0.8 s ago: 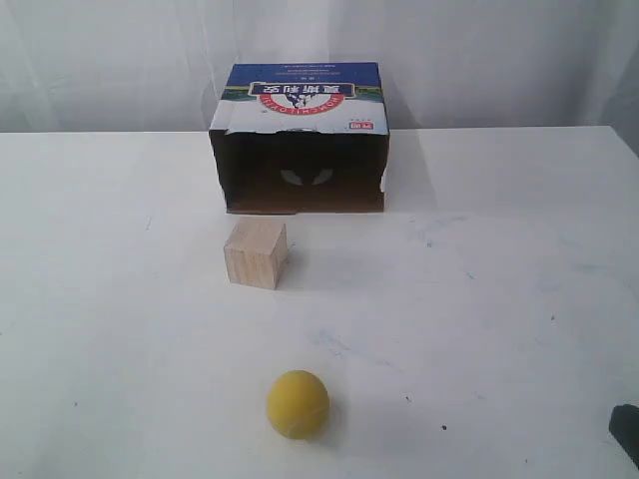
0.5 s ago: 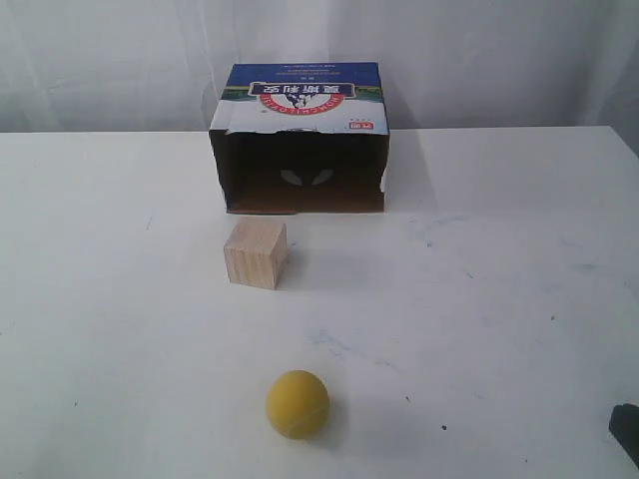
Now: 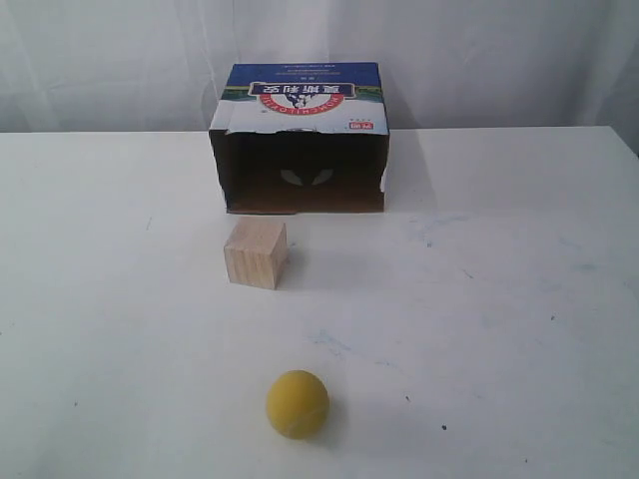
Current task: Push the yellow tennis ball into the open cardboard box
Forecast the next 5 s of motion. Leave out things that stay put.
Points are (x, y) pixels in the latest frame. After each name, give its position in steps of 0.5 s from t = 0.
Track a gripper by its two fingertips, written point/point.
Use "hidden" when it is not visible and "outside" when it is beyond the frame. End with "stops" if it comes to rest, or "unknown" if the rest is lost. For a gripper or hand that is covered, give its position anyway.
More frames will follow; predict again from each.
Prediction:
yellow tennis ball: (298, 404) (298, 404) (298, 404) (300, 406) (332, 375) (364, 353) (378, 328) (368, 298) (361, 276) (357, 265) (352, 238)
robot's right gripper: outside (471, 247)/(471, 247) (269, 364)/(269, 364) (276, 414)/(276, 413) (343, 353)/(343, 353) (368, 316)/(368, 316) (375, 326)/(375, 326) (368, 264)/(368, 264) (356, 279)/(356, 279) (345, 244)/(345, 244) (354, 280)/(354, 280)

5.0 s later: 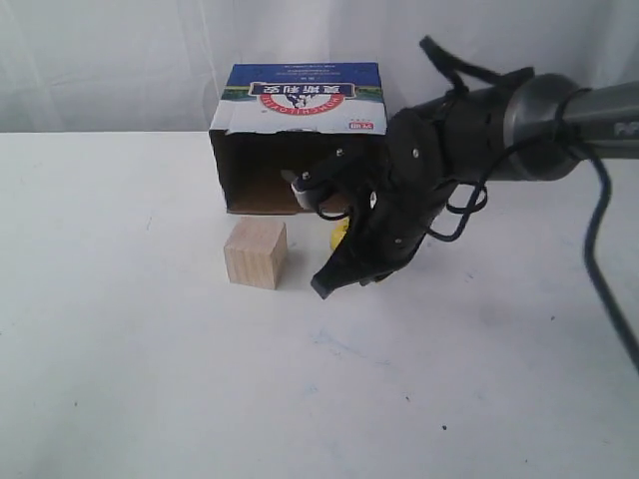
yellow tennis ball: (352, 238) (352, 202) (351, 165) (350, 128) stops
robot's right gripper: (354, 280)/(354, 280) (338, 120)/(338, 120) (360, 230)/(360, 230) (426, 230)/(426, 230) (522, 271)/(522, 271) (630, 322)/(631, 322) outside outside stops

